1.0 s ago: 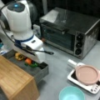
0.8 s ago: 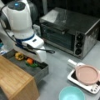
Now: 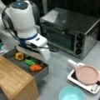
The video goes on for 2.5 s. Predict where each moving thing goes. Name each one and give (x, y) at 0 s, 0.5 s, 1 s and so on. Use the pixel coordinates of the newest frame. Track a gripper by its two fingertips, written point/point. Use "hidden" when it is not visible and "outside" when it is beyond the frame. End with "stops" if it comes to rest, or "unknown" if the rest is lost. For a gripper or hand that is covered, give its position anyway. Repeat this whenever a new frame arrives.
gripper: (40, 64)/(30, 60) (42, 63)/(32, 58) (47, 62)/(41, 55) (52, 63)/(51, 54) (56, 61)/(61, 52) (60, 59)/(68, 50)

